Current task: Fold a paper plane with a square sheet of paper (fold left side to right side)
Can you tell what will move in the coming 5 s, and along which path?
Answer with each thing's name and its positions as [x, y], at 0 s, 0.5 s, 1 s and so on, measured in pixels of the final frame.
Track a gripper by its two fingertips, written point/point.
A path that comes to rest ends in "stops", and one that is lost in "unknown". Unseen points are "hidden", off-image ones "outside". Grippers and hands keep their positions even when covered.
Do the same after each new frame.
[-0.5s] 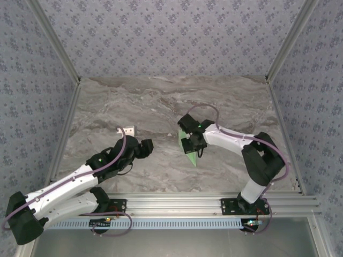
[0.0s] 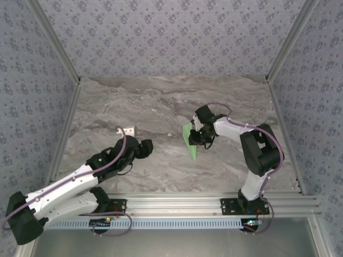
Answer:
green paper plane: [191, 139] [190, 139] [189, 139] [188, 139] [188, 139] [189, 140] [189, 140] [188, 134] [187, 117] stops
robot's left gripper: [135, 143]/[149, 142] [136, 145]/[150, 143] [136, 145]/[150, 143] [136, 145]/[150, 143] [136, 145]/[150, 143] [136, 145]/[150, 143] [136, 145]/[150, 143] [136, 145]/[150, 144] [136, 146]/[152, 144] [142, 144]/[160, 147] [146, 140]/[162, 148]
robot's right gripper: [191, 144]/[192, 144] [186, 141]/[193, 141] [181, 144]/[191, 142] [183, 146]/[193, 143] [186, 146]/[193, 143] [188, 145]/[195, 142] [189, 146]/[193, 145] [190, 146]/[191, 146] [189, 119]/[189, 119] [187, 120]/[188, 120] [184, 121]/[187, 121]

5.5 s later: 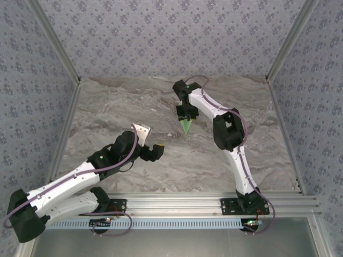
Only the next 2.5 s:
robot's left gripper: [144, 137]/[162, 145] [124, 126]/[142, 127] [94, 131]/[114, 128] [95, 134]/[114, 132] [97, 123]/[115, 121] [97, 123]/[115, 121]
robot's right gripper: [183, 120]/[189, 119] [189, 112]/[203, 110] [233, 130]/[252, 133] [233, 126]/[251, 129] [228, 124]/[246, 125] [227, 124]/[245, 125]

